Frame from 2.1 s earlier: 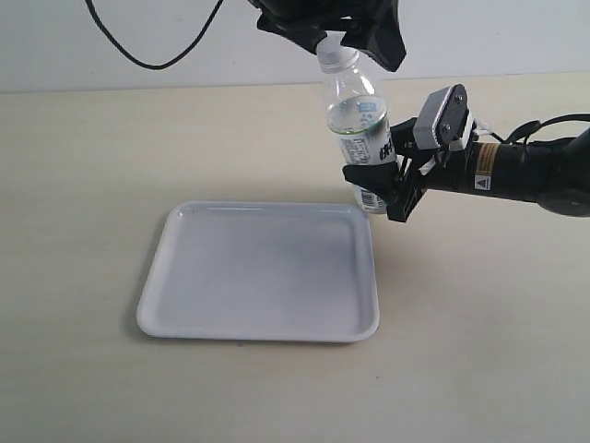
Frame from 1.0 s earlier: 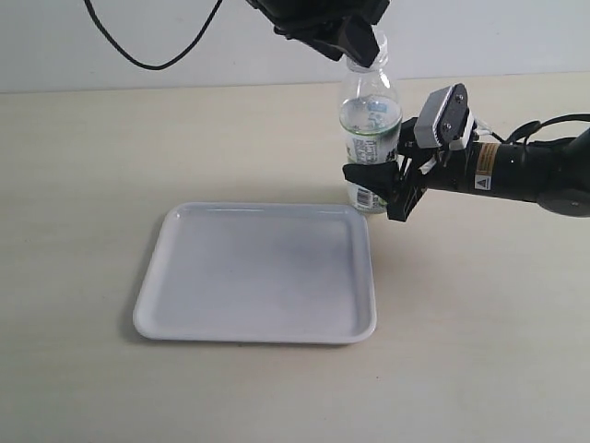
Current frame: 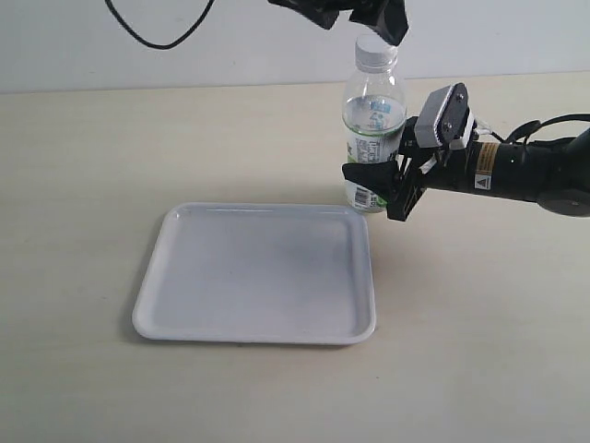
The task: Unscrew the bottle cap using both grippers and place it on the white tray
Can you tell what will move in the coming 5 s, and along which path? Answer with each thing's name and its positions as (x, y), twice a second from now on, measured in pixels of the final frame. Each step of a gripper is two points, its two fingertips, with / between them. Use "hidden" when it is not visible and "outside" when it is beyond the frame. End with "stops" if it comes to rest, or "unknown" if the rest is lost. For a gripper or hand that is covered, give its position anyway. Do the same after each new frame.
white bottle cap: (376, 47) (372, 52) (372, 52) (372, 52) (372, 52) (372, 52) (367, 52) (360, 53) (375, 51) (353, 13) (330, 1)
robot's left gripper: (338, 24)/(404, 40) (350, 29)/(406, 62) (350, 39)/(402, 74) (347, 42)/(399, 77) (346, 43)/(399, 77) (346, 37)/(400, 71) (352, 47)/(388, 69) (339, 63)/(385, 58) (354, 70)/(398, 46) (337, 31)/(384, 9) (315, 28)/(362, 37)

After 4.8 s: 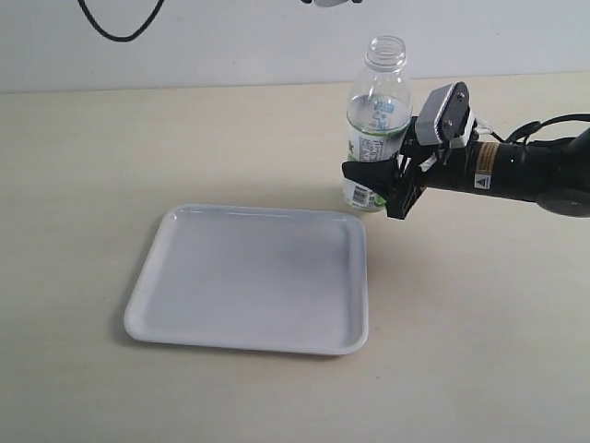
white bottle cap: (330, 1) hidden hidden hidden hidden hidden (254, 294) (254, 294) (253, 295) (248, 298) (246, 299)
clear plastic bottle with lime label: (378, 128) (380, 129) (381, 129) (381, 129) (381, 129) (381, 129) (381, 130) (382, 131) (382, 132) (380, 141) (379, 145)
robot's left gripper: outside (278, 134)/(318, 152) (260, 248)/(292, 268) (252, 262)/(284, 283) (238, 284)/(270, 305) (229, 276)/(279, 312) (240, 236)/(283, 265) (218, 220)/(261, 249) (150, 201)/(180, 226) (72, 243)/(73, 244) (10, 254)/(10, 254)
robot's right gripper: (342, 169)/(362, 138) (347, 169)/(369, 141) (347, 168)/(369, 141) (346, 168)/(369, 142) (346, 168)/(369, 143) (346, 169)/(368, 144) (346, 167)/(369, 143) (338, 162)/(370, 129) (352, 174)/(382, 141) (370, 196)/(401, 168) (400, 212)/(424, 203)

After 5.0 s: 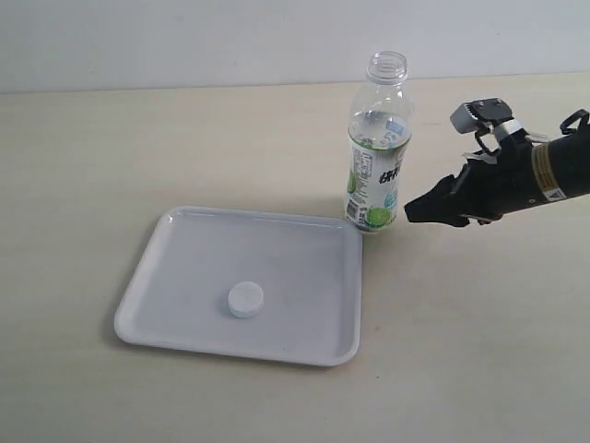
robot's left gripper: (7, 253)/(8, 254) outside outside outside stops
robot's right gripper: (404, 212)/(424, 204) (433, 172)/(433, 172) (503, 179)/(504, 179) (537, 215)/(537, 215) (536, 217)/(537, 216) outside outside outside outside stops

